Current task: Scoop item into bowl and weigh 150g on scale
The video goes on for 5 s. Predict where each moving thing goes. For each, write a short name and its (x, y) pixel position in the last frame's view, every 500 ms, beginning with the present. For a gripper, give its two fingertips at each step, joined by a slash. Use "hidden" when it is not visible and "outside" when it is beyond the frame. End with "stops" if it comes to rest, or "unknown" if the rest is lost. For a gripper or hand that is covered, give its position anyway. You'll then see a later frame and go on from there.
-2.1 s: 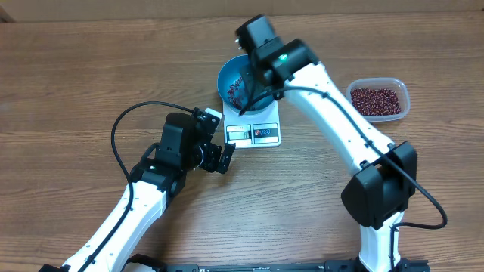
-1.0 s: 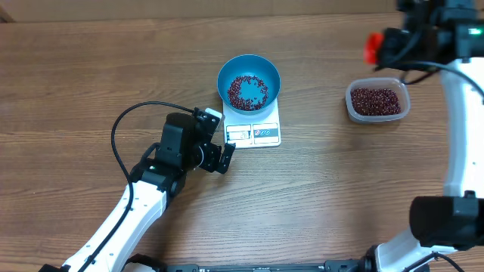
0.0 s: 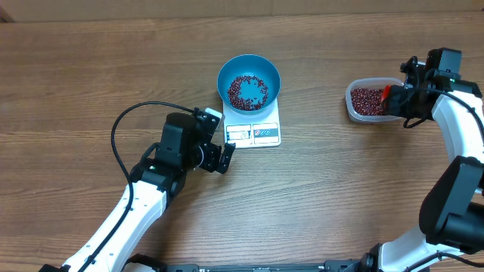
red measuring scoop: (389, 96) (382, 97) (375, 98) (379, 98) (379, 90) (340, 80) (287, 79) (256, 76) (256, 70) hidden hidden
robot's right gripper: (389, 106)/(389, 106) (375, 107)/(375, 107) (364, 109)/(364, 109) (381, 108)/(381, 108) (393, 103)/(393, 103) (337, 80)/(337, 80) (268, 79)/(268, 79) (262, 86)/(262, 86) (264, 83)/(264, 83) (264, 82)/(264, 82) (332, 60)/(332, 60)

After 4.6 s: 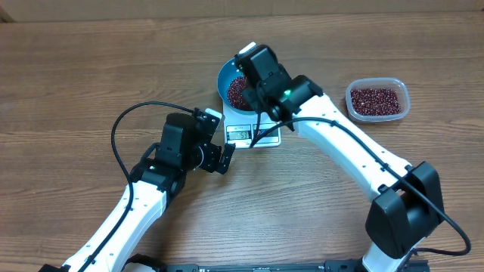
red measuring scoop: hidden hidden (420, 73) (408, 82) (392, 93) (380, 95) (374, 97) (381, 96) (381, 93) (363, 86) (345, 79)
robot's right gripper: (265, 83)/(265, 83) (353, 63)/(353, 63) (421, 85)/(421, 85) (411, 93)/(411, 93) (394, 102)/(394, 102) (379, 109)/(379, 109) (368, 110)/(368, 110) (381, 109)/(381, 109) (392, 106)/(392, 106) (396, 102)/(396, 102) (360, 98)/(360, 98)

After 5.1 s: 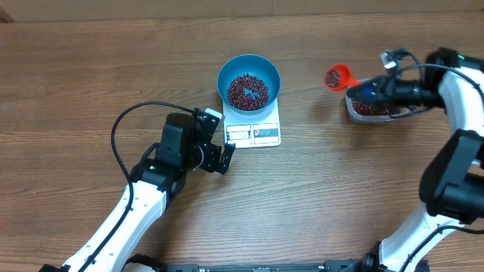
red measuring scoop: (341, 78) (278, 64) hidden hidden (323, 52) (395, 73) (383, 101) (382, 97) (368, 98) (371, 97) (375, 96)
robot's right gripper: (349, 94)/(349, 94) (284, 79)/(284, 79) (268, 88)/(268, 88) (270, 82)/(270, 82) (340, 62)/(340, 62) (398, 98)/(398, 98) (389, 111)/(389, 111) (385, 113)/(385, 113) (367, 118)/(367, 118) (363, 115)/(363, 115) (372, 108)/(372, 108)

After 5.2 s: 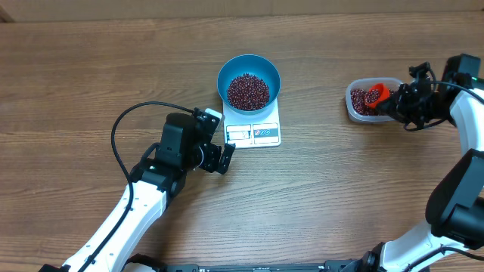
red measuring scoop: (378, 96) (353, 85) (328, 74) (294, 69) (253, 69) hidden (266, 60) (268, 56) (370, 63) (388, 80) (380, 98)
robot's right gripper: (378, 108)/(378, 108) (389, 104)/(389, 104) (357, 96)/(357, 96) (275, 84)/(275, 84) (260, 85)/(260, 85) (265, 82)/(265, 82) (271, 77)/(271, 77) (276, 70)/(276, 70) (370, 72)/(370, 72) (387, 104)/(387, 104) (383, 108)/(383, 108)

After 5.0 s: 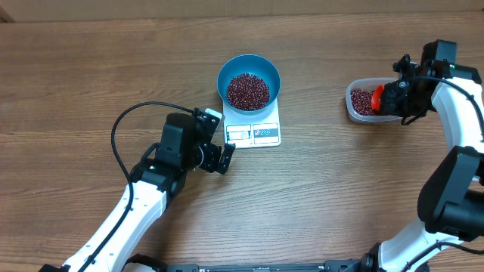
red measuring scoop: (380, 98) (375, 98) (372, 96) (370, 94) (377, 93) (377, 88) (327, 73) (270, 65) (262, 70) hidden hidden
robot's right gripper: (383, 108)/(383, 108) (372, 109)/(372, 109) (363, 112)/(363, 112) (369, 107)/(369, 107) (380, 108)/(380, 108) (386, 101)/(386, 101) (328, 84)/(328, 84) (274, 82)/(274, 82) (267, 86)/(267, 86) (266, 83)/(266, 83) (345, 61)/(345, 61)

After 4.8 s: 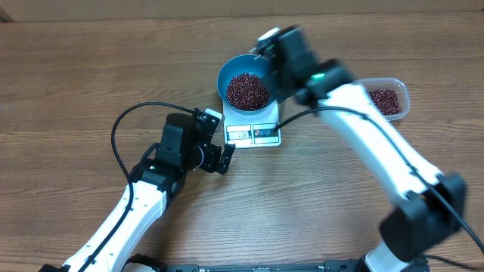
robot's right gripper: (286, 72)/(286, 72) (403, 74)/(403, 74) (392, 110)/(392, 110) (393, 110)/(393, 110) (397, 110)/(397, 110) (394, 114)/(394, 114) (377, 121)/(377, 121) (363, 120)/(363, 120) (360, 107)/(360, 107) (376, 109)/(376, 109) (390, 114)/(390, 114)

